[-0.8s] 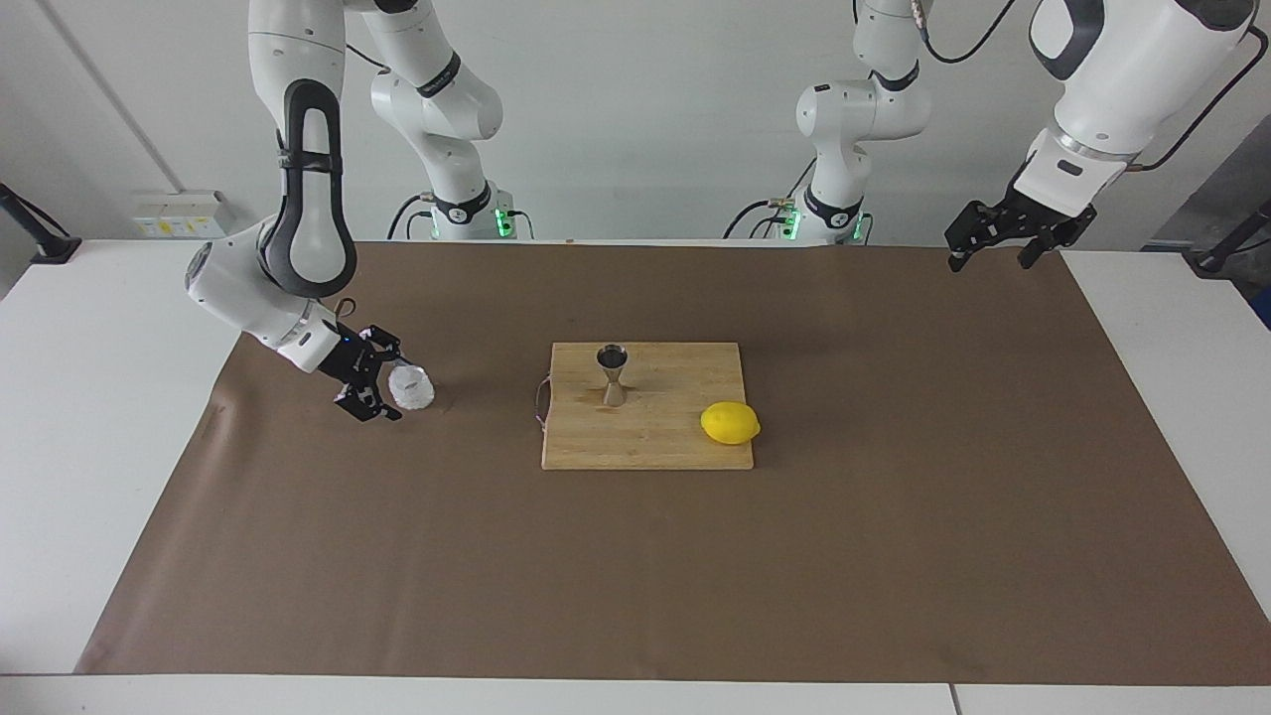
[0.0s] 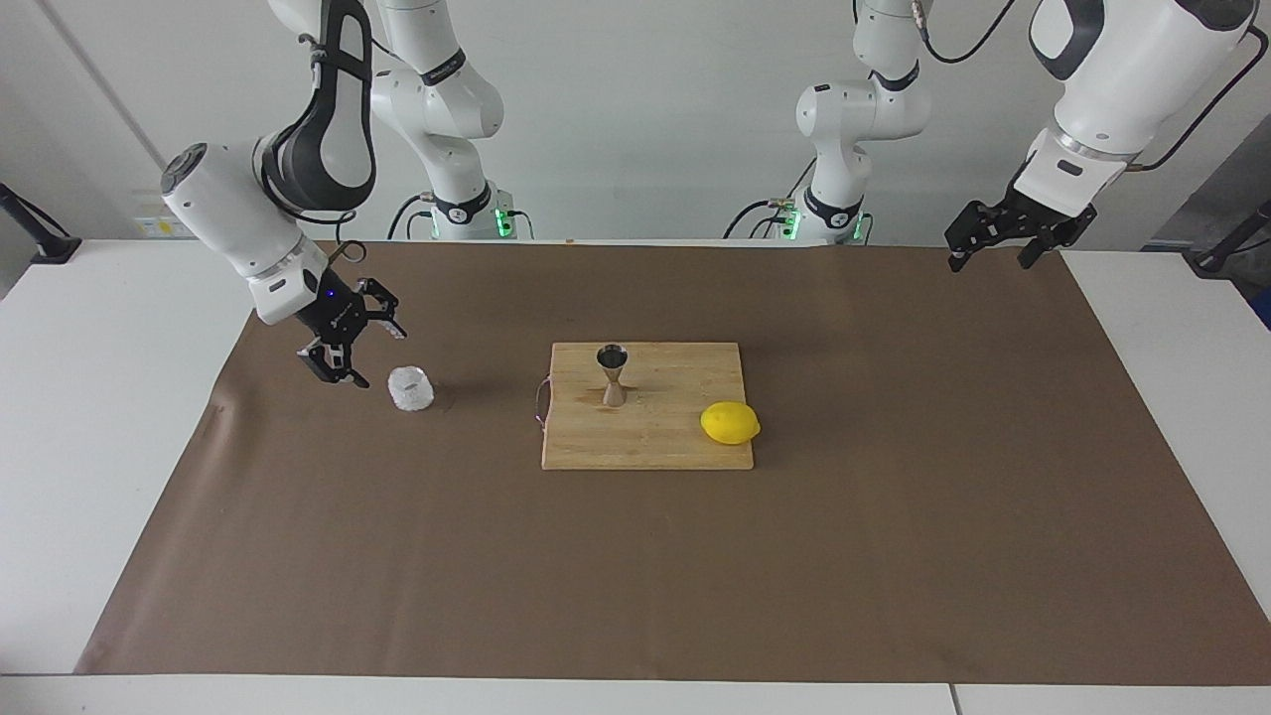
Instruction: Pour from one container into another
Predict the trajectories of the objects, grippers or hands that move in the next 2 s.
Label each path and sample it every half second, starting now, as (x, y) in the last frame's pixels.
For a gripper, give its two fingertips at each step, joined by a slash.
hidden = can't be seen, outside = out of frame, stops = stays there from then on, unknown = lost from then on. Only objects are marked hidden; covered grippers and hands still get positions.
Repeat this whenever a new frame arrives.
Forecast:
robot's right gripper: (368, 385)/(402, 340) (349, 346)/(407, 309) (332, 305)/(405, 292) (339, 279)/(411, 281) (343, 268)/(412, 275)

